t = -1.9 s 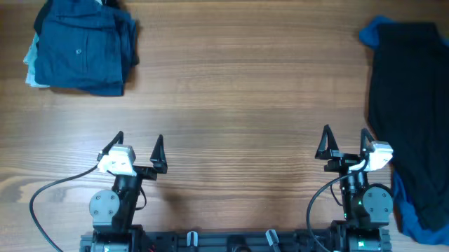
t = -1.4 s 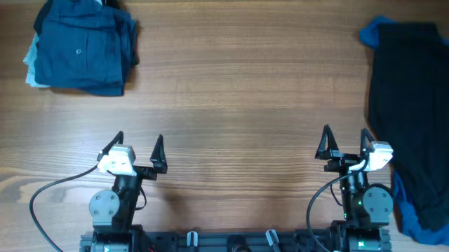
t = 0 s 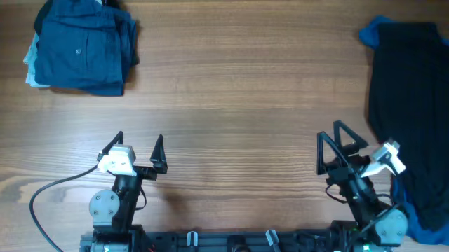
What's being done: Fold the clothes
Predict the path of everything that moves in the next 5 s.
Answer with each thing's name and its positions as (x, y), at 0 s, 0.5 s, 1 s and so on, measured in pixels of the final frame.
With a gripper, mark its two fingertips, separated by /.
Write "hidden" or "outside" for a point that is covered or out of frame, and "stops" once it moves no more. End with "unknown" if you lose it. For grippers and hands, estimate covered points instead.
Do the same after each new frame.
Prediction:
black shirt: (414, 115) (414, 115) (414, 115) (414, 115) (414, 115) (414, 115) (412, 115) (388, 112) (338, 110) (304, 109) (304, 109)
robot's right gripper: (321, 133)/(336, 122) (318, 56)/(343, 61) (367, 24)/(399, 41) (369, 35)/(400, 47) (372, 45)/(400, 54) (376, 54)/(394, 60) (386, 54)/(387, 54) (350, 35)/(351, 35) (231, 71)/(233, 71) (211, 90)/(220, 89) (294, 80)/(326, 93)

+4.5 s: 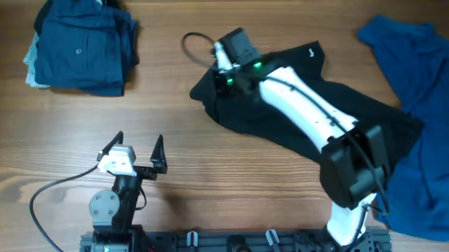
black shirt: (304, 109) (304, 109) (304, 109) (304, 109) (304, 109) (304, 109) (304, 109) (304, 109) (295, 111) (249, 123) (230, 127)
robot's left gripper: (123, 133)/(160, 137) (123, 133)/(160, 137) (129, 131)/(165, 138) (171, 139)/(192, 166) (159, 121)/(187, 137) (193, 113)/(222, 117) (201, 107)/(228, 108) (210, 109)/(221, 111) (213, 109)/(213, 109) (148, 104)/(148, 104) (126, 134)/(160, 120)
robot's right gripper: (211, 90)/(220, 89) (294, 80)/(326, 93) (290, 102)/(324, 115) (274, 116)/(308, 129) (299, 113)/(336, 132) (301, 112)/(337, 132) (304, 111)/(340, 130) (304, 111)/(341, 130) (304, 110)/(340, 130) (295, 112)/(331, 131) (279, 148)/(310, 166)

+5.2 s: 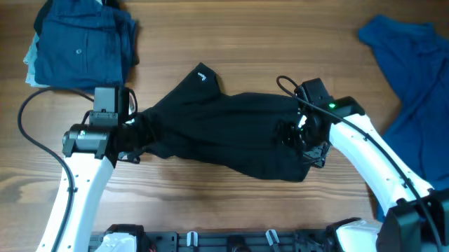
black shirt: (230, 127) (230, 127) (230, 127) (230, 127) (231, 129) (235, 120) (236, 118) (237, 117) (239, 117) (241, 116) (240, 123)
robot's left gripper: (129, 143)/(162, 128) (132, 153)/(165, 138) (137, 153)/(169, 138) (137, 153)/(169, 138) (137, 154)/(169, 139) (142, 161)/(171, 146) (166, 188)/(188, 174) (177, 168)/(199, 161) (180, 165)/(202, 160) (186, 161)/(190, 160) (185, 156)/(185, 156)
robot's right gripper: (272, 146)/(302, 161) (267, 146)/(297, 153) (267, 151)/(296, 156) (264, 153)/(286, 157) (279, 163)/(279, 163) (312, 115)/(312, 115) (316, 114)/(316, 114) stops

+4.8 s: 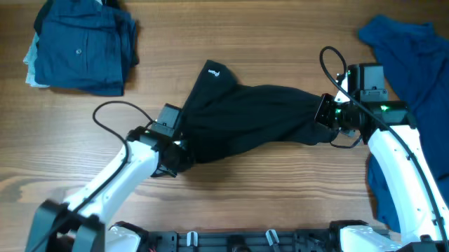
black shirt: (240, 118) (241, 130) (237, 137) (237, 137) (237, 137) (237, 137) (233, 134) (254, 135) (247, 81) (243, 85) (239, 90)
robot's left gripper: (186, 164)/(186, 164) (178, 158)/(178, 158) (181, 148)/(181, 148) (170, 150)/(200, 139) (160, 152)/(190, 145) (178, 154)/(179, 154) (184, 125)/(184, 125) (159, 137)/(159, 137) (198, 16)/(198, 16) (153, 43)/(163, 41) (164, 124)/(201, 113)
robot's right gripper: (316, 115)/(316, 115) (321, 117)/(321, 118) (320, 108)/(320, 108) (316, 106)/(316, 106) (315, 107)/(316, 107) (315, 108)/(316, 108) (320, 99)/(320, 99) (358, 99)/(358, 99) (333, 7)/(333, 7) (359, 35)/(360, 35) (316, 90)/(350, 105)

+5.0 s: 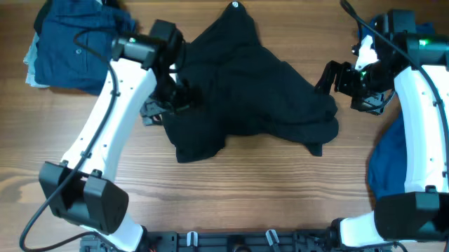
black shirt: (239, 90) (239, 90) (239, 90) (239, 90) (231, 95) (227, 98) (227, 99) (227, 99) (225, 102) (223, 109) (228, 110)
robot's left gripper: (164, 124)/(201, 113) (181, 152)/(213, 138) (175, 161)/(203, 144) (187, 157)/(194, 153) (172, 154)/(172, 154) (158, 152)/(158, 152) (157, 154)/(158, 153) (157, 154)/(158, 153) (157, 157)/(157, 157) (151, 170)/(151, 169) (144, 152)/(144, 152)
robot's right gripper: (316, 90)/(350, 105) (316, 90)/(350, 104) (316, 89)/(350, 103) (316, 89)/(350, 102) (317, 97)/(350, 110) (310, 128)/(336, 146) (307, 138)/(321, 152) (299, 141)/(310, 153) (307, 154)/(307, 154) (327, 160)/(327, 160) (361, 125)/(362, 125)

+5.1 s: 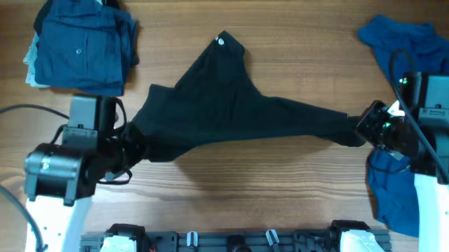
black shirt: (229, 110) (267, 128) (283, 81) (293, 18) (273, 48) (237, 84) (246, 93) (246, 103) (247, 106) (246, 98) (246, 97)
robot's left gripper: (142, 148)/(142, 148) (124, 133)/(124, 133) (103, 67)/(103, 67) outside (142, 61)/(142, 61) (168, 114)/(168, 114) (197, 141)/(197, 141) (179, 162)/(179, 162) (183, 155)/(186, 154) (181, 130)/(181, 130) (168, 108)/(168, 108)
robot's right gripper: (365, 122)/(366, 122) (402, 94)/(402, 94) (406, 35)/(406, 35) outside (353, 55)/(353, 55) (326, 111)/(326, 111) (339, 114)/(340, 114) (346, 136)/(347, 136) (340, 135)/(341, 136) (339, 115)/(341, 117) (334, 126)/(338, 129)

